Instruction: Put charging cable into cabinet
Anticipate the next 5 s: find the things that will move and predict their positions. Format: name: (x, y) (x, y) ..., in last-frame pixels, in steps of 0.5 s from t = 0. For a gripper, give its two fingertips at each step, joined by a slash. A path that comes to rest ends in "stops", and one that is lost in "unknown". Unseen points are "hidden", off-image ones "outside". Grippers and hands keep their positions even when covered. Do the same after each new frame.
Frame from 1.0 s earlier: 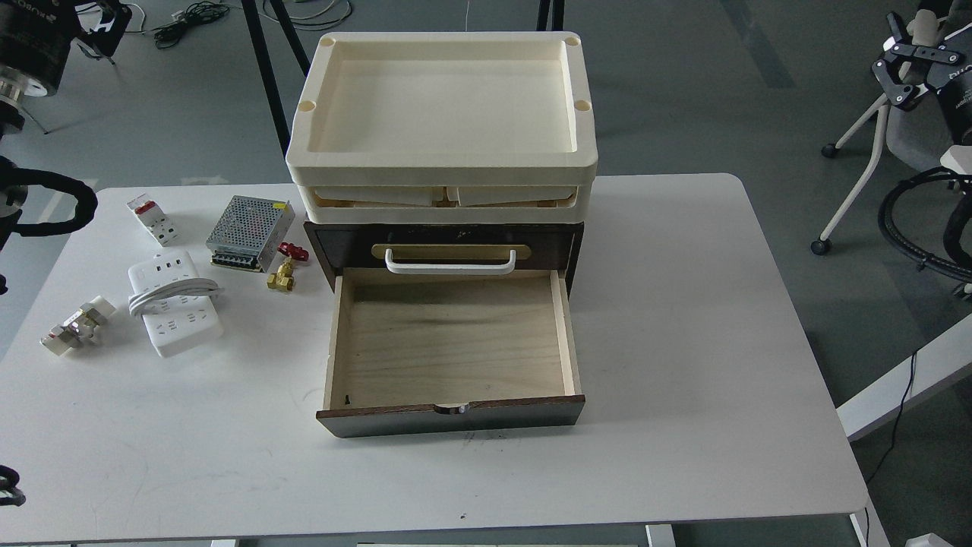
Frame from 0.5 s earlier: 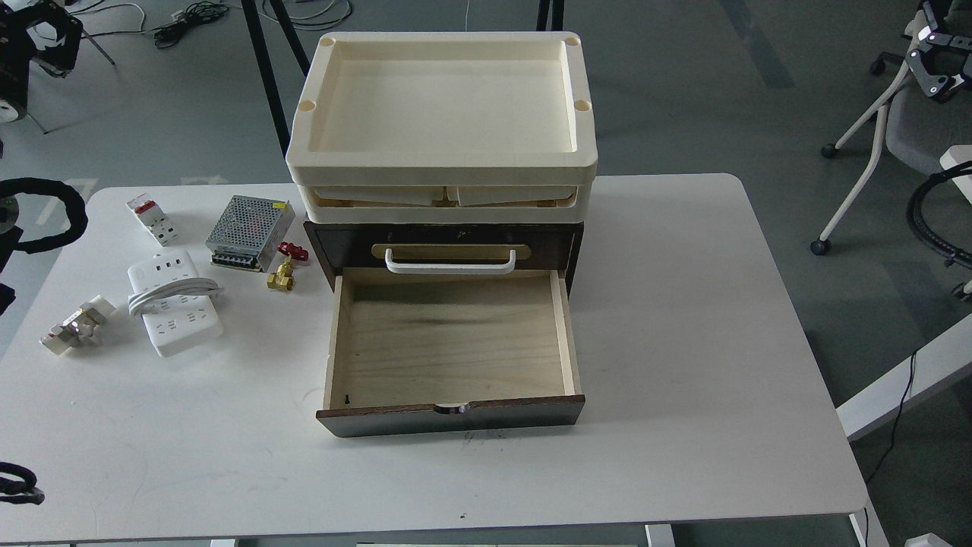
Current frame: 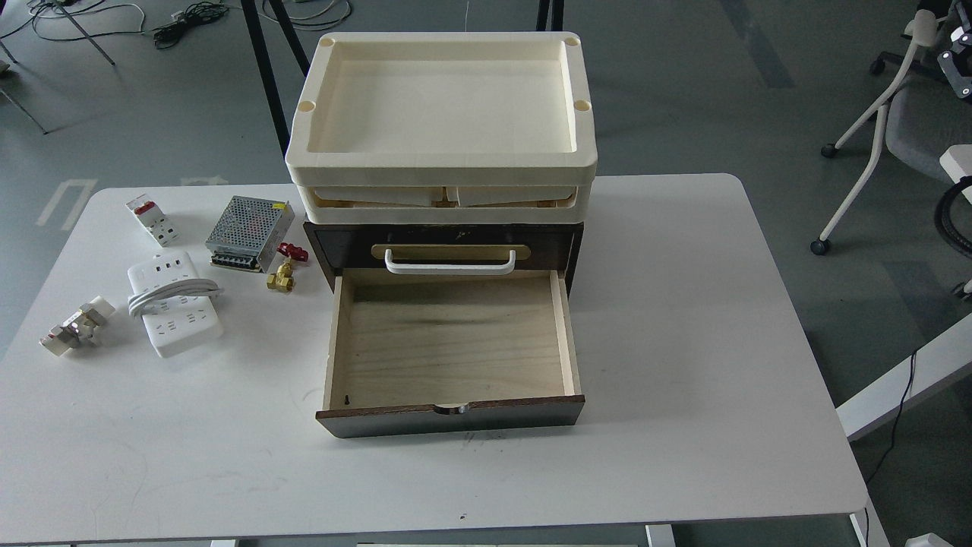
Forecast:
white power strip with coiled cable: (175, 302) (175, 302) (175, 302) (175, 302) (175, 302) (175, 302) (176, 304) (186, 293) (166, 265) (140, 243) (221, 259)
robot's left gripper: outside (167, 13)/(136, 20) (156, 277)/(103, 233) (207, 287)/(159, 253) (198, 286)/(160, 259) (195, 290)/(162, 266) (170, 297)/(147, 280) (163, 288)/(162, 287) (143, 256)/(143, 256) (73, 218)/(72, 218) (171, 240)/(171, 240)
robot's right gripper: outside/(964, 8) outside outside outside outside outside outside outside outside outside outside

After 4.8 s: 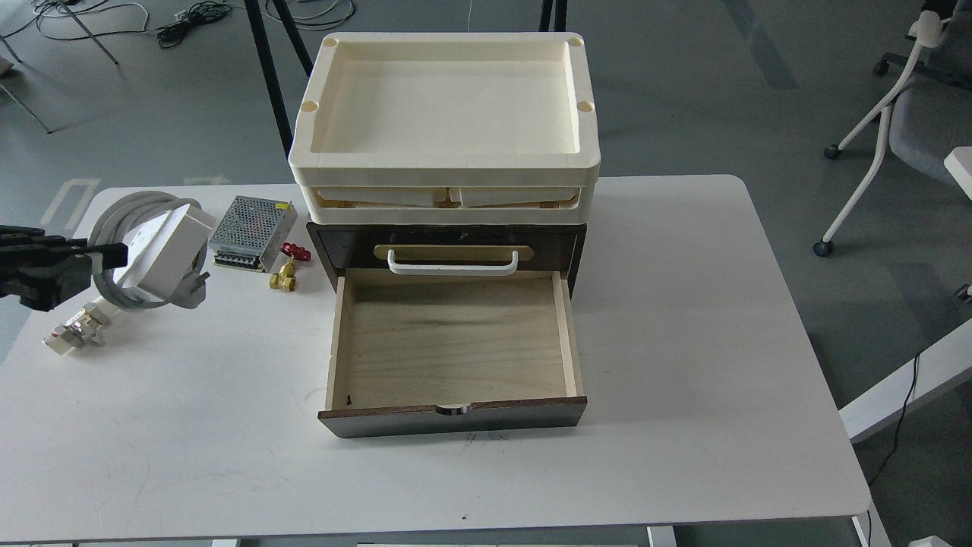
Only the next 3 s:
white power strip with coiled cable: (156, 252) (336, 272) (415, 302) (411, 321) (414, 325) (451, 339) (491, 365)
robot's left gripper: (117, 246)/(117, 246) (292, 264)/(292, 264) (383, 302)/(383, 302) (383, 323)/(383, 323) (382, 320)/(381, 320) (396, 323)/(381, 321) (402, 314)/(384, 314)

